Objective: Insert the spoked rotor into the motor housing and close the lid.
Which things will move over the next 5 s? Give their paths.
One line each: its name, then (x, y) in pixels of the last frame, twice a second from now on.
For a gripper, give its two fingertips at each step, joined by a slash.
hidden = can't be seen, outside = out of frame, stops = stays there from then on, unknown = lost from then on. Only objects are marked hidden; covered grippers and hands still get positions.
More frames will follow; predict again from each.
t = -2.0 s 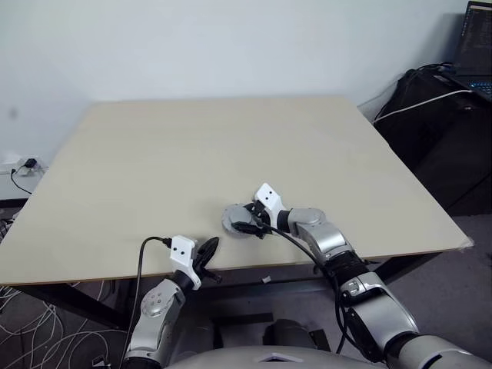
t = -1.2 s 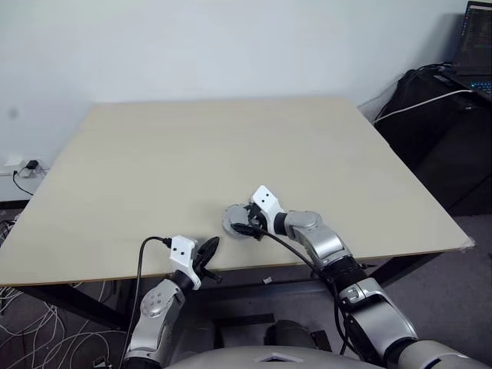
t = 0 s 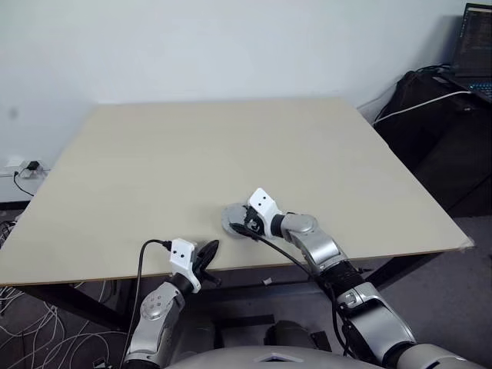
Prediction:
left gripper: (217, 240)/(219, 241) (217, 240)/(219, 241) (215, 224)/(217, 225) (213, 208)/(216, 210) (226, 206)/(228, 208) (234, 211)/(234, 213) (231, 212)/(232, 214) (231, 212)/(232, 215) (231, 213)/(232, 215) (234, 213)/(235, 215) (236, 213)/(237, 215)
right gripper: (229, 224)/(243, 207) (230, 222)/(244, 207) (231, 224)/(244, 207) (232, 225)/(245, 208) (232, 225)/(245, 208) (231, 225)/(245, 208) (231, 225)/(246, 208) (231, 226)/(247, 207) (231, 227)/(249, 207) (250, 216)/(271, 203) (249, 213)/(254, 211)

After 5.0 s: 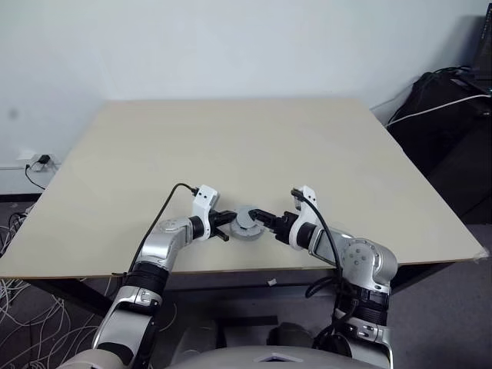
gray round housing lid: (247, 219) (247, 219) (246, 218) (242, 219) (241, 220) (240, 219) (239, 218) (240, 217) (239, 215) (236, 210) (231, 202)
gray round motor housing: (247, 224) (247, 224) (246, 224) (242, 224) (240, 224) (238, 224) (238, 224) (238, 223) (238, 220) (236, 215) (232, 208)
left gripper: (236, 213)/(237, 215) (236, 213)/(237, 215) (235, 214)/(236, 216) (230, 213)/(230, 216) (228, 212)/(228, 215) (227, 212)/(227, 215) (227, 212)/(226, 215) (228, 212)/(227, 216) (225, 213)/(225, 217) (229, 206)/(230, 212) (220, 212)/(221, 223)
right gripper: (249, 213)/(254, 211) (251, 218)/(258, 218) (246, 218)/(257, 223) (241, 216)/(254, 228) (237, 217)/(251, 232) (240, 221)/(250, 232) (242, 223)/(250, 231) (244, 222)/(251, 230) (246, 216)/(252, 225) (244, 211)/(250, 219) (240, 203)/(247, 212)

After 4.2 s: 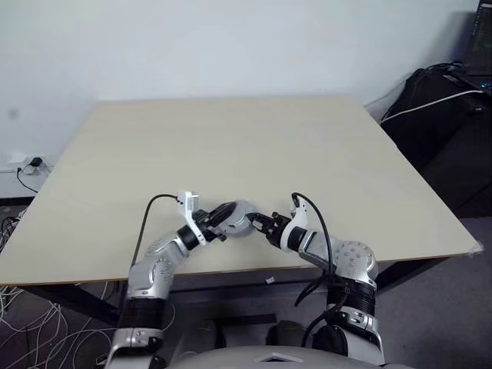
gray round housing lid: (239, 214) (234, 207) (229, 199) (223, 195) (219, 201) (218, 214) (213, 214) (205, 213) (181, 209) (157, 205) (140, 202)
gray round motor housing: (239, 219) (235, 212) (230, 205) (224, 201) (219, 207) (219, 219) (214, 220) (206, 218) (182, 214) (157, 209) (141, 206)
left gripper: (234, 202)/(235, 206) (225, 209)/(227, 217) (216, 215)/(218, 227) (208, 215)/(213, 230) (206, 213)/(213, 230) (207, 213)/(214, 231) (204, 214)/(209, 231) (197, 214)/(201, 229) (173, 209)/(177, 224) (149, 205)/(153, 218) (133, 201)/(138, 214)
right gripper: (246, 215)/(252, 224) (242, 208)/(249, 216) (238, 200)/(245, 209) (233, 196)/(240, 205) (229, 201)/(236, 210) (227, 214)/(234, 223) (222, 218)/(231, 227) (220, 218)/(228, 229) (222, 214)/(230, 225) (225, 211)/(231, 220) (226, 209)/(232, 218)

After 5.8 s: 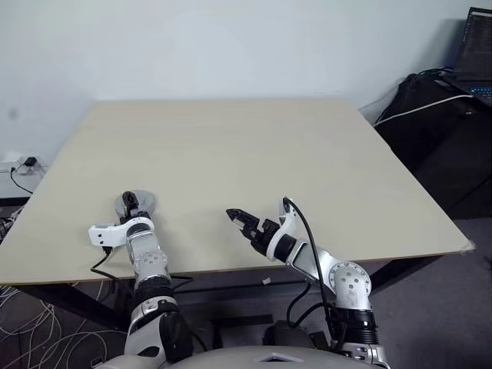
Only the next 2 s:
left gripper: (127, 192)/(135, 211) (122, 214)/(127, 227) (181, 224)/(184, 235) (201, 219)/(228, 225) (199, 222)/(228, 235)
right gripper: (226, 210)/(232, 220) (226, 210)/(232, 220) (232, 216)/(242, 222) (259, 224)/(285, 218) (264, 240)/(292, 228)

